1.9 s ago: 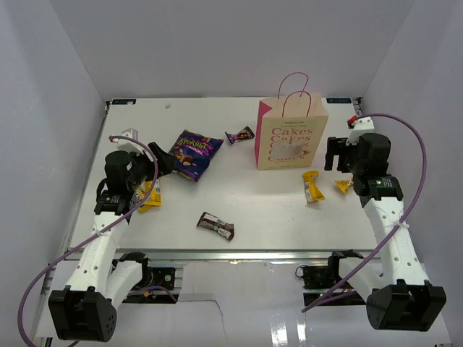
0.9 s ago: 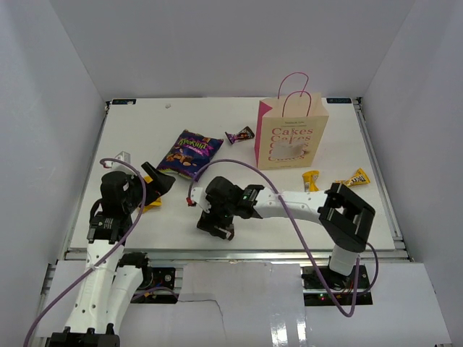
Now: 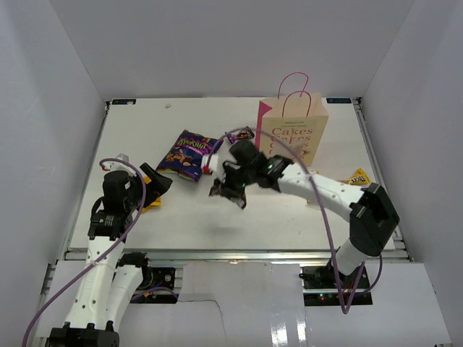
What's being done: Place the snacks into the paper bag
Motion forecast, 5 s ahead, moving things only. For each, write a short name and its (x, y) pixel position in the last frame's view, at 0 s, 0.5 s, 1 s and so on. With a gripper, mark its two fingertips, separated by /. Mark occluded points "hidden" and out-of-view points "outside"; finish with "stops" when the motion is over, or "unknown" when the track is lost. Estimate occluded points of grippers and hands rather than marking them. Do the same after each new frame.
brown snack bar: (227, 194) (274, 64) (298, 81) hidden hidden hidden hidden hidden hidden hidden hidden
small dark candy packet: (240, 135) (240, 135) (240, 135) (240, 135) (240, 135) (240, 135) (241, 135) (235, 129) (232, 98) (265, 86) (277, 98)
robot's left gripper: (154, 192)/(171, 180) (159, 186)/(175, 174) (163, 182)/(179, 171) (197, 149)/(214, 141) (219, 126)/(235, 119) (227, 128)/(241, 130) (231, 134)/(240, 137) (234, 135)/(235, 135) (227, 104)/(229, 105) (255, 90)/(256, 91) (274, 95)/(276, 97)
robot's right gripper: (221, 193)/(222, 189) (270, 56)/(272, 52) (294, 76)/(297, 73) (298, 84)/(309, 74) (304, 102)/(318, 88) (308, 141)/(322, 128) (306, 131)/(319, 118) (305, 112)/(320, 98) (309, 108)/(325, 94) (316, 110)/(333, 97) (318, 115)/(336, 103)

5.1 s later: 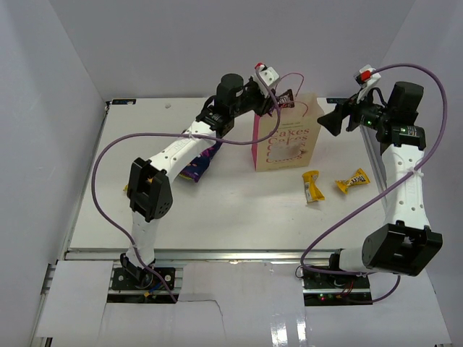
yellow snack bar: (313, 187) (313, 187) (313, 187) (318, 184) (343, 149) (325, 85) hidden hidden hidden hidden hidden
yellow snack bar: hidden hidden (153, 190) hidden hidden hidden hidden hidden (153, 190) (155, 185) (165, 154)
robot's left gripper: (275, 92)/(280, 98) (271, 85)/(284, 100) (192, 129)/(216, 132) (177, 171)/(198, 165) (173, 175)/(193, 168) (173, 179)/(192, 170) (174, 186)/(192, 175) (159, 197)/(172, 179) (142, 190)/(159, 176) (151, 192)/(155, 191) (166, 155)/(169, 154)
robot's right gripper: (318, 118)/(336, 106) (320, 136)/(337, 126) (307, 181)/(325, 178) (313, 188)/(316, 188) (345, 150)/(345, 150) (323, 84)/(324, 83) (297, 92)/(300, 89) (315, 103)/(334, 91) (319, 151)/(337, 143) (319, 151)/(337, 144) (317, 154)/(334, 145)

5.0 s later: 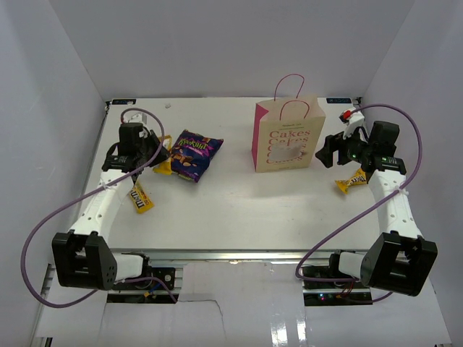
yellow snack bar: (164, 155) (243, 97) (277, 94) (285, 93) hidden hidden hidden hidden hidden hidden hidden
yellow M&M's packet: (352, 181) (352, 181) (352, 181) (352, 181) (352, 181) (352, 181) (352, 181) (350, 162) (326, 88) (301, 88) (294, 98)
robot's left gripper: (166, 155)/(170, 153) (251, 93)/(253, 94) (283, 94)/(285, 96) (286, 89)/(293, 95) (274, 85)/(286, 94) (185, 149)/(204, 148) (177, 174)/(195, 168) (176, 175)/(194, 169) (176, 177)/(193, 170) (173, 178)/(190, 171) (171, 181)/(188, 173)
robot's right gripper: (316, 154)/(334, 145) (315, 158)/(332, 148) (316, 161)/(333, 151) (317, 161)/(334, 151) (323, 164)/(342, 157) (341, 177)/(362, 186) (344, 180)/(358, 190) (349, 170)/(351, 172) (329, 87)/(332, 84) (297, 90)/(299, 87) (291, 105)/(297, 92)

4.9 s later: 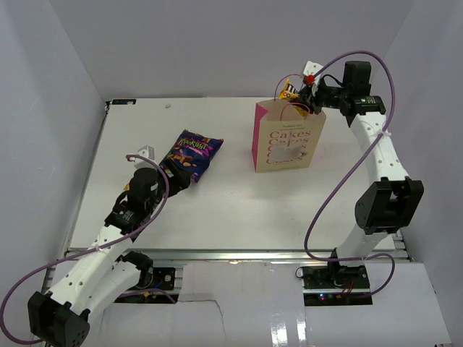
yellow M&M's packet: (139, 197) (139, 197) (136, 195) (148, 166) (229, 105) (276, 98) (291, 116) hidden hidden hidden hidden
robot's left gripper: (173, 179)/(190, 172) (146, 195)/(162, 180) (131, 202)/(143, 194) (142, 186)/(145, 184) (228, 105)/(230, 106) (276, 100)/(277, 102) (284, 95)/(289, 103) (242, 103)/(254, 110) (198, 132)/(216, 141) (206, 135)/(218, 143) (209, 141)/(209, 141)
robot's right gripper: (291, 101)/(294, 96) (302, 101)/(312, 86) (332, 111)/(348, 100) (327, 134)/(342, 124) (315, 170)/(326, 161) (313, 175)/(323, 167) (312, 177)/(322, 169) stops

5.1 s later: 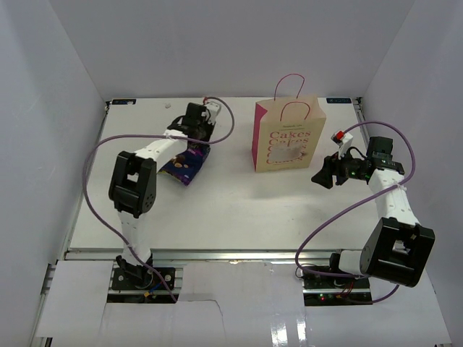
large purple snack bag: (186, 158) (182, 149) (195, 124) (209, 91) (225, 79) (225, 76) (229, 82) (225, 78) (235, 65) (260, 70) (283, 78)
robot's left gripper: (206, 140)/(206, 140) (191, 124)/(191, 124) (194, 95)/(194, 95) (213, 59)/(213, 59) (232, 52)/(232, 52) (226, 44)/(226, 44) (231, 51)/(231, 51) (225, 47)/(225, 47) (223, 41)/(223, 41) (255, 46)/(255, 46) (283, 65)/(283, 65)
robot's right gripper: (312, 179)/(322, 171) (312, 179)/(322, 171) (312, 179)/(322, 171) (311, 178)/(321, 171) (309, 175)/(317, 165) (255, 132)/(267, 114) (219, 105)/(243, 94) (228, 93)/(229, 93) (248, 73)/(248, 72) (278, 68)/(278, 67) (306, 84)/(306, 83)

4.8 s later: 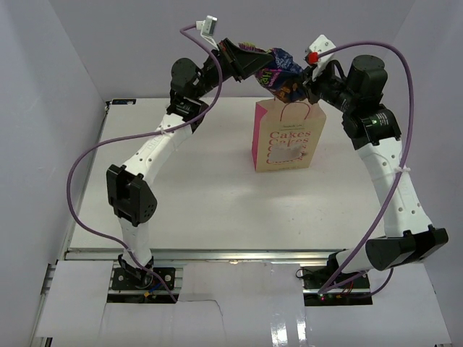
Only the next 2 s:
large purple snack bag: (279, 74) (290, 84) (295, 90) (289, 115) (293, 121)
robot's left gripper: (273, 56)/(273, 56) (285, 67)/(285, 67) (285, 66)/(285, 66) (285, 66)/(286, 66) (278, 72)/(281, 72)
robot's right gripper: (295, 75)/(296, 74) (307, 87)/(308, 87) (312, 86)/(314, 85) (315, 88)/(318, 86) (312, 89)/(323, 81)

